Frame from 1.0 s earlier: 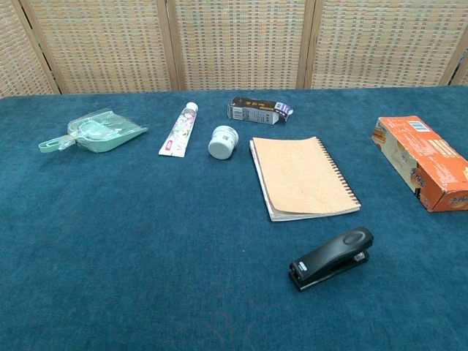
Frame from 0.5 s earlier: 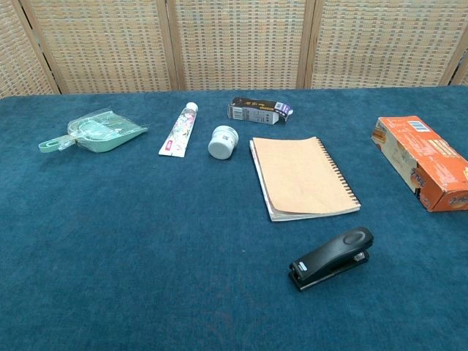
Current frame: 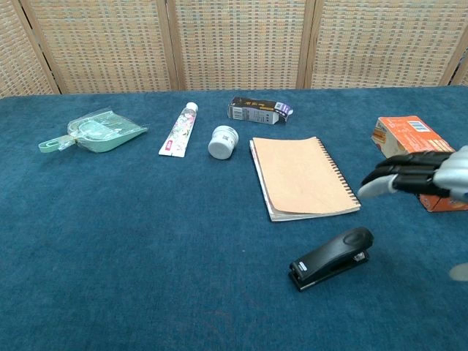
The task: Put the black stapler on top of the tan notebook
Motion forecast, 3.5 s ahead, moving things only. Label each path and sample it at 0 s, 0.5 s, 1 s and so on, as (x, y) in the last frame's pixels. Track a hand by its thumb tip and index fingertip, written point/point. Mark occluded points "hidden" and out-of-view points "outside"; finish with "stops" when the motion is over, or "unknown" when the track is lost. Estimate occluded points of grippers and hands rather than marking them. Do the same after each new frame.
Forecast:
black stapler: (332, 258) (339, 266) (332, 245) (317, 155) (315, 156) (301, 169) stops
five-fingered robot hand: (450, 273)/(358, 195) (376, 300)/(317, 262) (334, 252)/(314, 239) (316, 166)/(298, 150) (316, 162)/(300, 152) (306, 170)/(287, 165) (326, 159)/(260, 129) (431, 143)/(382, 69)

